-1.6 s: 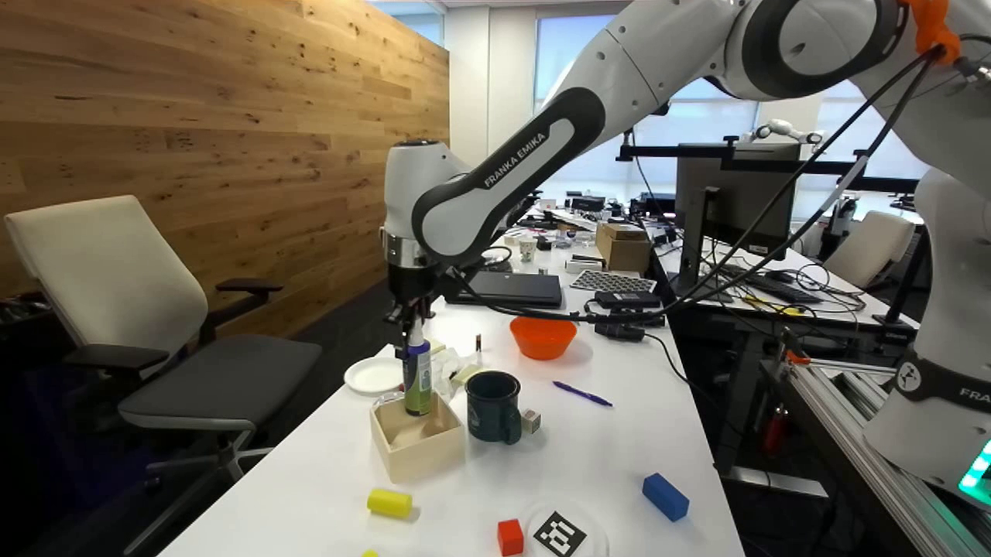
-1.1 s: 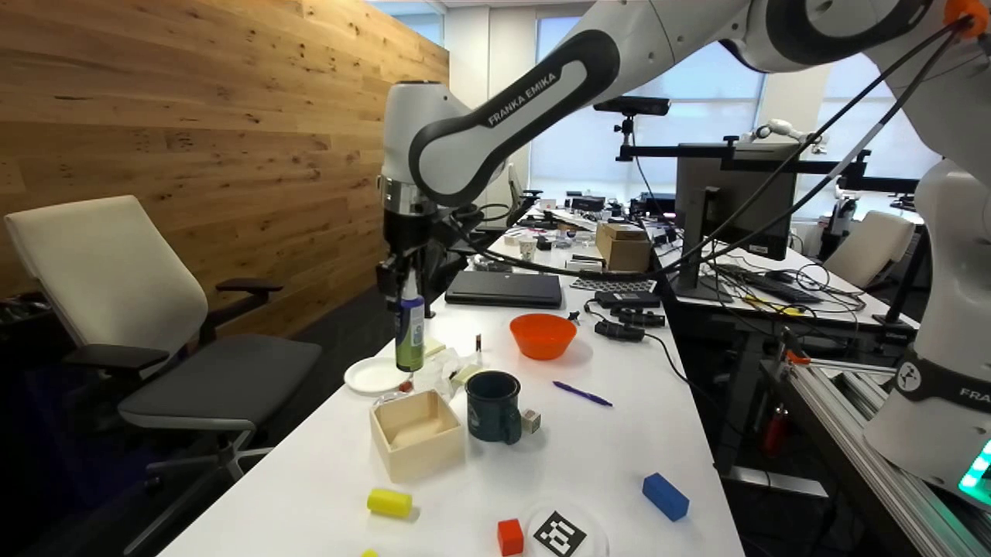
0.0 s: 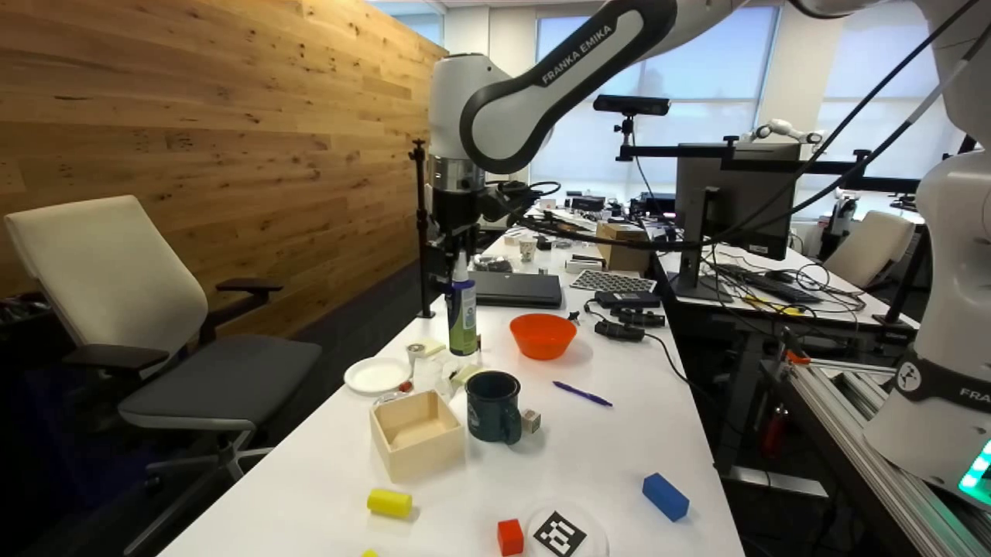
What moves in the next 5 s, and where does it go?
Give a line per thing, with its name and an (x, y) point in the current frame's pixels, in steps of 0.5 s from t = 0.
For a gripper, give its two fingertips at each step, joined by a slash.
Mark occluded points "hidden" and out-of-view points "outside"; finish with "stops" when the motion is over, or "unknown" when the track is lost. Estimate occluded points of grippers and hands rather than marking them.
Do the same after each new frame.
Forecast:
green spray bottle with purple top: (461, 309) (480, 325) (499, 340) (516, 354) (502, 347) (493, 343) (485, 340) (490, 348) (492, 361) (494, 375) (493, 377)
gripper: (460, 280)/(446, 291) (486, 279)/(472, 289) (516, 302)/(503, 315) (514, 324)/(502, 338) (503, 318)/(490, 331) (494, 313)/(480, 326) (486, 312)/(472, 324) (490, 320)/(477, 333) (495, 337)/(483, 351) (494, 345)/(481, 359) (494, 346)/(480, 359)

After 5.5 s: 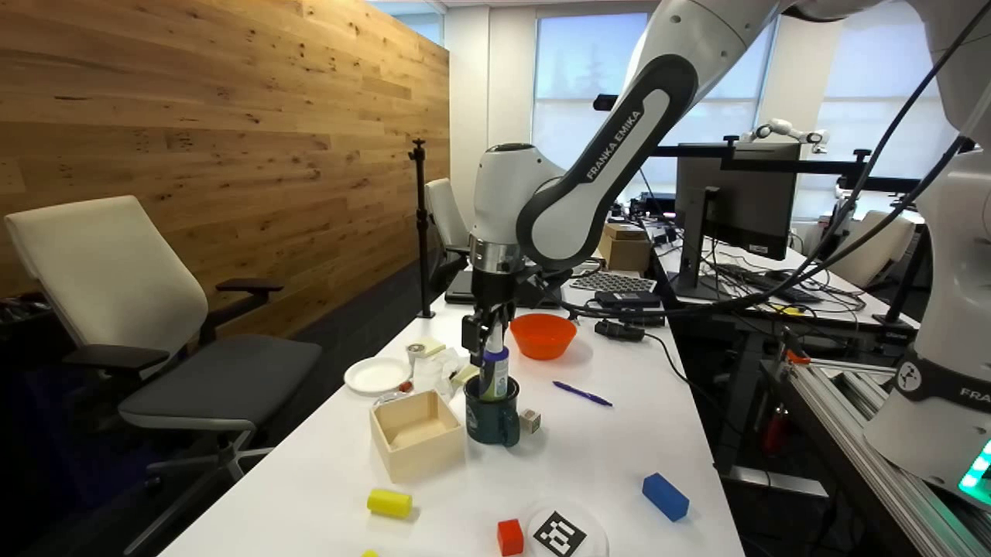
gripper: (496, 346)/(476, 363) (498, 341)/(473, 364) (491, 307)/(464, 325) (476, 270)/(449, 286) (490, 293)/(475, 316) (514, 319)/(517, 346) (522, 335)/(543, 357) (513, 342)/(545, 364) (510, 348)/(546, 370) (516, 361)/(537, 388) (541, 402)/(567, 437)

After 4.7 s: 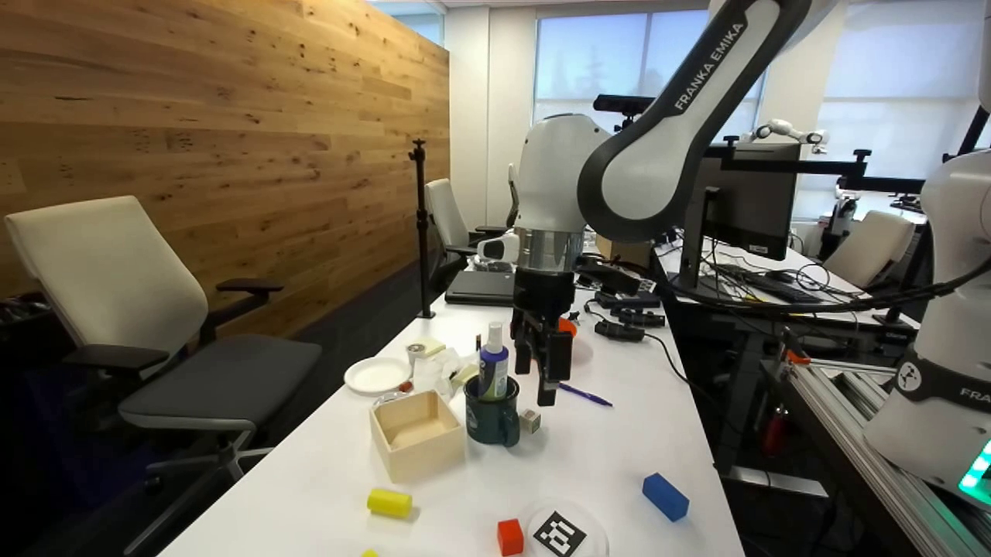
clear plastic tub with small items: hidden hidden hidden hidden hidden hidden hidden hidden (584, 554) (513, 511) (448, 467)
gripper: (522, 374)/(544, 403) (553, 417)/(583, 455) (597, 449)/(637, 492) (622, 478)/(671, 527) (608, 522)/outside (556, 545)/outside outside outside (572, 553)/(574, 555) (496, 485)/(497, 487) (446, 437)/(446, 438)

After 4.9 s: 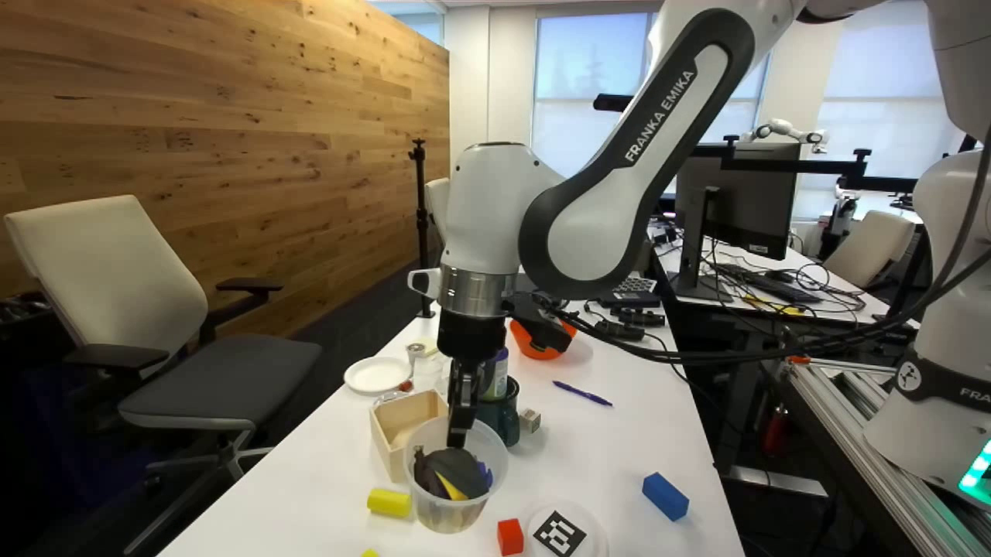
clear plastic tub with small items: (454, 475) (434, 446) (415, 418) (403, 400) (403, 397) (403, 399) (404, 405) (406, 410) (403, 407) (409, 413) (416, 419)
gripper: (456, 443)/(456, 445) (428, 431)/(427, 433) (421, 403)/(420, 404) (423, 377)/(422, 378) (422, 380)/(421, 381) (427, 378)/(426, 379) (430, 384)/(429, 384) (427, 396)/(426, 397) (426, 393)/(424, 393) (435, 397)/(434, 397) (440, 401)/(436, 402)

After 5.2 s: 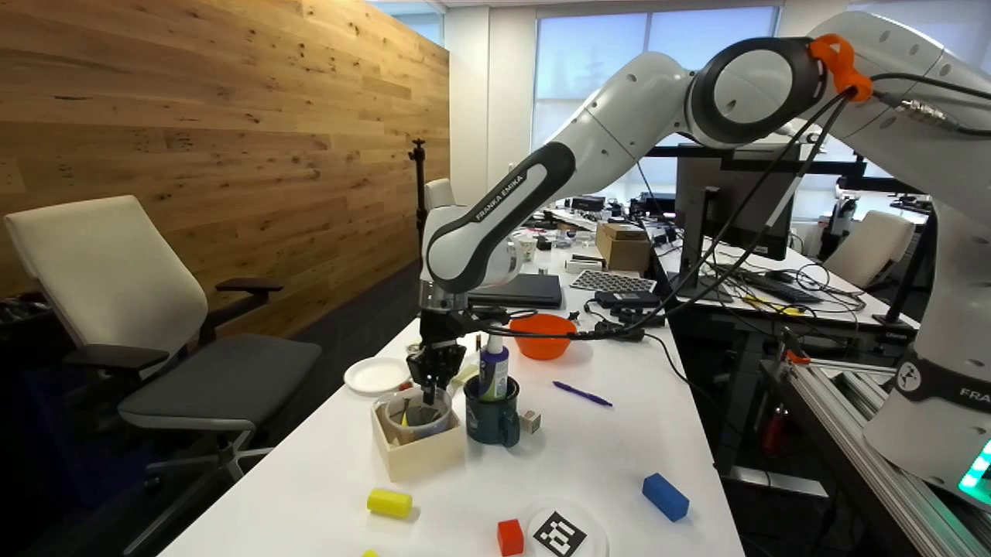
gripper: (440, 398)/(430, 403) (429, 345)/(401, 352) (435, 349)/(405, 364) (483, 374)/(468, 397) (557, 409)/(558, 440) (587, 430)/(594, 465) (586, 441)/(592, 477) (581, 451)/(581, 487) (570, 464)/(565, 500) (560, 472)/(551, 507) (560, 472)/(552, 501)

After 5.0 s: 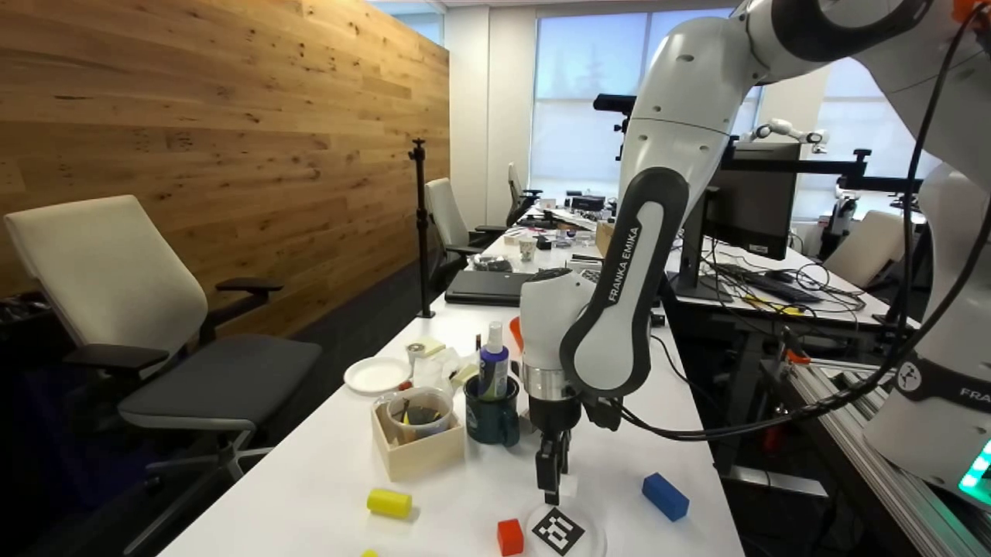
round plastic lid with marker tag: (562, 534) (559, 520) (551, 514) (549, 504) (548, 474) (529, 453) (474, 423) (431, 405) (408, 391) (405, 392) (413, 407)
gripper: (560, 472)/(552, 501) (555, 479)/(552, 489) (554, 483)/(553, 485) (548, 465)/(547, 467) (560, 443)/(560, 445) (540, 422)/(540, 424) (486, 389)/(485, 391) (437, 380)/(436, 382) (418, 365)/(417, 366) (422, 368)/(421, 369) (432, 385)/(431, 387)

